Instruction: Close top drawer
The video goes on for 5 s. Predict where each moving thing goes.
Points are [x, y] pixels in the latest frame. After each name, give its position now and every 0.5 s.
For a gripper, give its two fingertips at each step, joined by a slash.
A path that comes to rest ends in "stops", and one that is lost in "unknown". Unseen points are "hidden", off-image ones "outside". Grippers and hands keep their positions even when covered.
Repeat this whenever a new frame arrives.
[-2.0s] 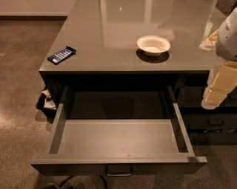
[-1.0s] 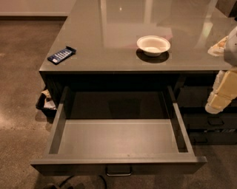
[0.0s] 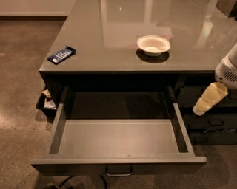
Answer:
robot gripper with yellow fingers: [196, 113]/[204, 105] [192, 113]/[201, 106] [187, 114]/[205, 107] [182, 115]/[213, 106] [179, 120]/[216, 114] [177, 127]/[217, 125] [175, 134]/[218, 136] [170, 139]/[214, 143] [163, 142]/[207, 147] [157, 146]/[198, 148] [165, 150]/[194, 149]

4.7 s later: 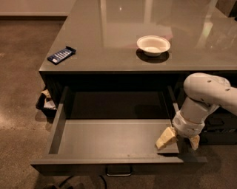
robot gripper with yellow fingers: [157, 148]/[195, 149] [169, 151]/[194, 149] [176, 151]/[193, 150] [179, 152]/[194, 150] [181, 151]/[194, 150] [183, 151]/[194, 151] [182, 149]/[193, 150] [181, 147]/[193, 148] [181, 145]/[192, 147] [181, 145]/[192, 147] [181, 143]/[192, 145]

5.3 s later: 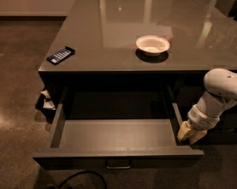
dark gray drawer with metal handle: [118, 125] [119, 124] [119, 123] [119, 120] [118, 117] [118, 116] [118, 112] [118, 111] [118, 108] [118, 106] [118, 106]
robot gripper with yellow fingers: [180, 141]/[191, 143] [181, 140]/[191, 142] [181, 139]/[191, 141] [179, 133]/[189, 135] [177, 128]/[187, 130] [177, 126]/[187, 129] [176, 120]/[184, 123] [175, 118]/[184, 121] [174, 113]/[181, 116] [174, 109]/[179, 111] [175, 108]/[179, 110]

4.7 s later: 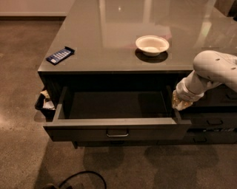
robot gripper with yellow fingers: [174, 108]/[178, 110] [175, 108]/[179, 110] [176, 109]/[180, 110] [177, 109]/[181, 110] [173, 103]/[176, 105] [164, 97]/[186, 106] [156, 91]/[197, 107] [164, 93]/[207, 111] [176, 102]/[210, 116] [185, 113]/[205, 121] [184, 122]/[197, 128]

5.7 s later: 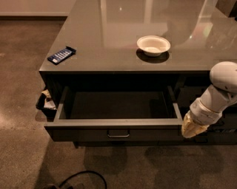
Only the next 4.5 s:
dark gray drawer with metal handle: [118, 106] [118, 104] [118, 100] [118, 96] [118, 92] [118, 89] [118, 86] [118, 84] stops
robot gripper with yellow fingers: [183, 135]/[187, 137] [179, 131]/[182, 134] [176, 128]/[179, 130] [172, 123]/[175, 125] [165, 117]/[168, 118] [159, 111]/[162, 113] [157, 108]/[160, 110] [155, 106]/[158, 108] [155, 105]/[158, 107] [156, 104]/[159, 106]

